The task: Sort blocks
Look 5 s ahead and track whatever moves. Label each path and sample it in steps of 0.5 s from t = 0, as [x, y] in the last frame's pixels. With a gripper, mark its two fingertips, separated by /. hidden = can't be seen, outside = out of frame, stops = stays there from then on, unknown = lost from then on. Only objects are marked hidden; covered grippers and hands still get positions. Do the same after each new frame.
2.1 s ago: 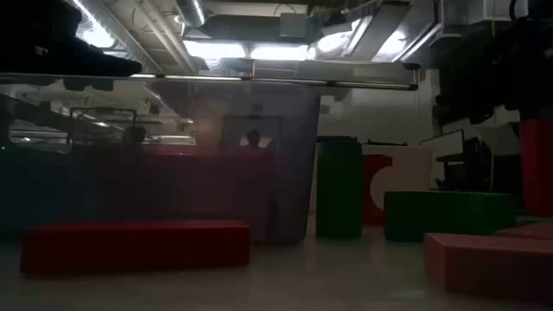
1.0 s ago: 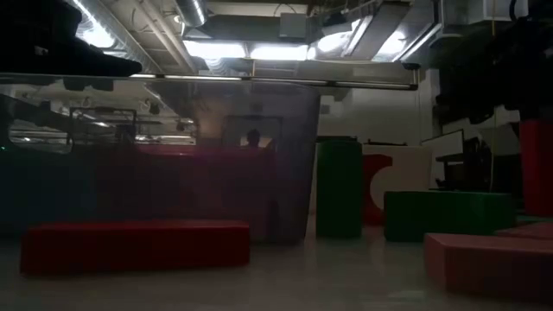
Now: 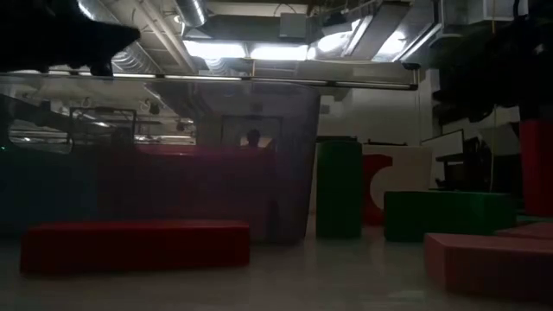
robot's left gripper: [138, 32]/[138, 32] [145, 12]/[144, 12] [148, 37]/[146, 33] [78, 82]/[68, 48] outside outside [9, 151]/outside outside outside outside outside
robot's right gripper: [445, 80]/[435, 93] [443, 78]/[434, 90] [442, 58]/[433, 73] [442, 56]/[433, 71] [442, 57]/[433, 73] [442, 57]/[433, 73] [440, 59]/[432, 74] [440, 59]/[432, 74] [440, 59]/[432, 74] [440, 58]/[432, 73] [441, 49]/[432, 65]

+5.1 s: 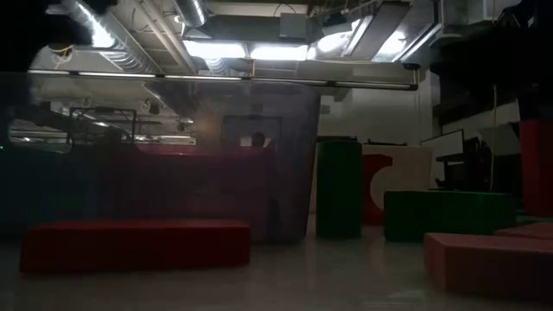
small pink block: hidden hidden hidden hidden hidden hidden hidden hidden hidden [435, 168] [448, 130]
robot's left gripper: [13, 105]/[4, 105] [162, 105]/[159, 107] [205, 130]/[203, 133] [206, 136]/[204, 141] [210, 131]/[208, 136] [210, 131]/[209, 136] [210, 131]/[209, 136] [210, 131]/[209, 135] [210, 131]/[210, 135] [210, 131]/[210, 135] [252, 119]/[254, 122]
robot's right gripper: [441, 47]/[433, 63] [434, 50]/[431, 65] [433, 66]/[439, 77] [432, 65]/[443, 69] [419, 121]/[431, 123] [419, 181]/[430, 182] [415, 188]/[424, 188] [411, 197]/[419, 196] [413, 199]/[419, 198] [426, 180]/[429, 180] [462, 125]/[464, 127]

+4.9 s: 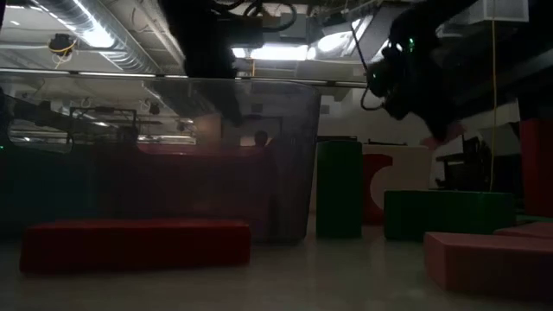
small pink block: [442, 136] [463, 116] hidden hidden hidden hidden hidden hidden hidden hidden hidden
robot's left gripper: [241, 122]/[242, 125] [280, 111]/[286, 110] [300, 108]/[308, 105] [312, 121]/[322, 118] [324, 135]/[335, 133] [314, 162]/[327, 161] [311, 178]/[324, 177] [313, 178]/[325, 177] [315, 148]/[326, 145] [272, 115]/[280, 112] [255, 126]/[262, 124]
robot's right gripper: [449, 135]/[452, 136] [497, 99]/[498, 100] outside outside outside outside [525, 100]/[522, 96] [490, 106]/[488, 100] [439, 126]/[440, 123] [421, 150]/[428, 152] [412, 178]/[420, 178]

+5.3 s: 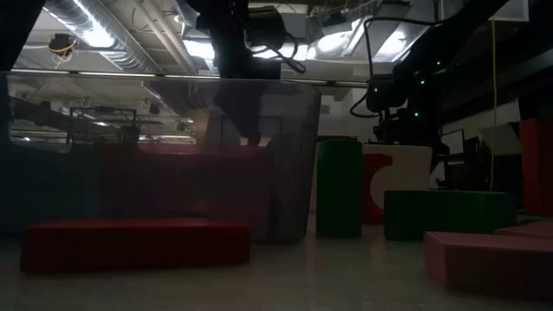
yellow block: hidden hidden hidden hidden hidden hidden [398, 124] [378, 104] hidden hidden hidden
robot's left gripper: [247, 136]/[254, 134] [248, 136]/[254, 134] [248, 136]/[254, 134] [248, 136]/[254, 134] [247, 136]/[254, 134] [232, 109]/[237, 106] [178, 82]/[177, 75] [90, 39]/[88, 21] outside outside outside
robot's right gripper: [414, 187]/[422, 188] [411, 182]/[419, 183] [414, 182]/[422, 183] [414, 183]/[421, 182] [414, 199]/[421, 197] [412, 177]/[416, 176] [403, 125]/[406, 129] [372, 93]/[371, 101] [357, 99]/[356, 108] [354, 127]/[355, 133] [348, 123]/[352, 131]

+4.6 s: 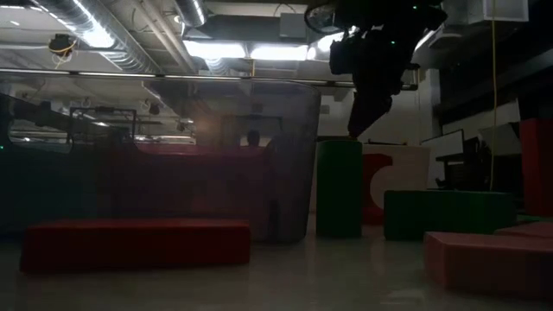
dark blue block: hidden hidden hidden hidden hidden hidden hidden hidden hidden [36, 41] [132, 98]
robot's left gripper: outside outside outside outside outside outside outside outside outside outside [175, 83]/[185, 61]
robot's right gripper: [351, 126]/[353, 132] [348, 123]/[352, 131] [348, 123]/[352, 131] [348, 123]/[352, 131] [348, 123]/[352, 131] [349, 123]/[352, 131] [349, 123]/[352, 131] [349, 123]/[352, 131] [348, 123]/[352, 130] [348, 122]/[352, 130] [362, 101]/[361, 118]

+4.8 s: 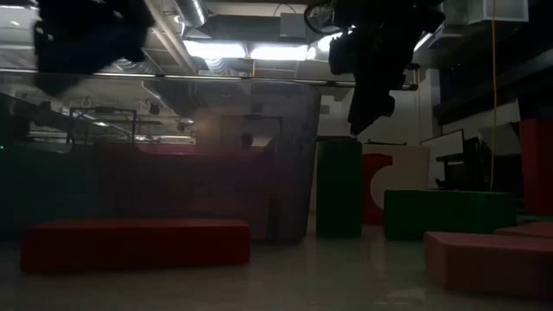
dark blue block: [89, 57] [197, 161] [181, 187] [164, 213] stops
robot's left gripper: [146, 56]/[152, 34] [176, 104]/[188, 79] [173, 104]/[183, 78] stops
robot's right gripper: [352, 116]/[355, 127] [389, 92]/[377, 109] [382, 112]/[354, 113] [360, 134]/[340, 133] [340, 117]/[347, 125] [348, 141]/[358, 146] [353, 141]/[361, 146] [387, 125]/[383, 133] [464, 138]/[450, 142] [547, 105]/[514, 112] [543, 105]/[510, 109]

